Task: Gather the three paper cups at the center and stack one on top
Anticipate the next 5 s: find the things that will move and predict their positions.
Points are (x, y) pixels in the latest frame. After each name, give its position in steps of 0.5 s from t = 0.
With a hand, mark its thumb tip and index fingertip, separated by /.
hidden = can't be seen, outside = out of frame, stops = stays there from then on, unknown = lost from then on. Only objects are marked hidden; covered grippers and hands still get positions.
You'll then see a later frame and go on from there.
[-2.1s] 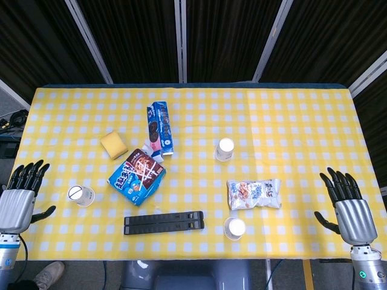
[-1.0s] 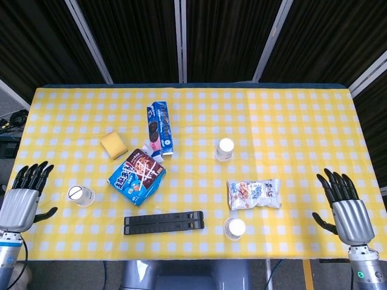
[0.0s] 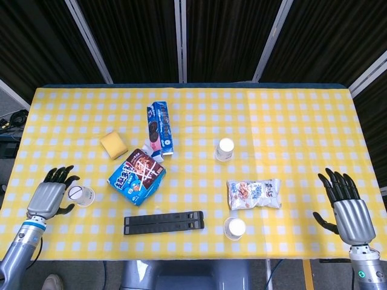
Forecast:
white paper cup with black line: (81, 195) (82, 195) (99, 190) (144, 177) (169, 177) (182, 182) (178, 182) stops
left robot hand: (74, 205)/(79, 178) (76, 202)/(81, 183) (92, 197)/(98, 178) (136, 183)/(143, 164) (162, 183)/(172, 164) (176, 186)/(187, 169) (171, 190)/(184, 167) (157, 190)/(172, 157) (110, 188)/(116, 150) (78, 198)/(77, 160) (73, 198)/(69, 160)
right robot hand: (314, 213)/(319, 174) (314, 213)/(319, 174) (314, 212)/(320, 173) (319, 211)/(328, 171) (323, 209)/(334, 169) (325, 209)/(336, 169) (325, 209)/(337, 168) (325, 209)/(337, 168) (319, 214)/(326, 175) (300, 240)/(294, 201) (271, 255)/(256, 220)

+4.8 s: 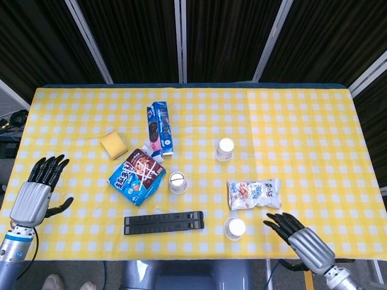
white paper cup: (235, 228) (235, 228) (235, 228) (235, 228) (234, 229) (233, 224) (233, 203) (225, 189) (213, 187) (204, 187) (203, 185)
left robot hand: (73, 198)/(69, 160) (73, 198)/(68, 159) (73, 197)/(68, 158) (72, 196)/(68, 157) (72, 195)/(67, 157) (71, 195)/(67, 156) (69, 194)/(64, 156) (67, 194)/(61, 155) (65, 193)/(58, 154) stops
right robot hand: (279, 260)/(264, 222) (259, 246)/(244, 217) (252, 240)/(238, 214) (244, 243)/(230, 216) (240, 240)/(229, 219) (236, 234)/(227, 216) (235, 214)/(227, 195) (227, 198)/(220, 180) (215, 195)/(207, 178) (204, 195)/(198, 179) (203, 192)/(196, 177)

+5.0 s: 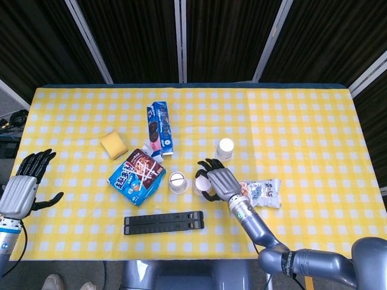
white paper cup: (224, 150) (224, 150) (224, 150) (224, 150) (224, 150) (224, 150) (224, 151) (221, 150) (209, 162) (198, 176) (197, 178)
right robot hand: (203, 192)/(196, 177) (204, 193)/(195, 168) (216, 183)/(208, 152) (232, 167)/(227, 138) (237, 157)/(233, 133) (231, 156)/(226, 135) (228, 157)/(223, 137) (226, 155)/(220, 138) (216, 169)/(207, 150) (206, 183)/(195, 165) (204, 185)/(194, 167)

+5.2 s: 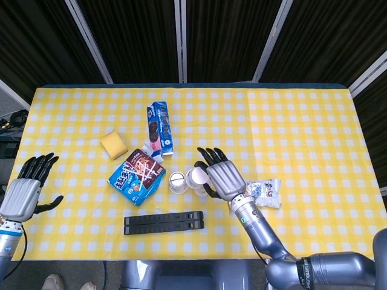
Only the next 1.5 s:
right robot hand: (204, 184)/(195, 166) (201, 185)/(191, 167) (198, 186)/(189, 167) (198, 188)/(188, 161)

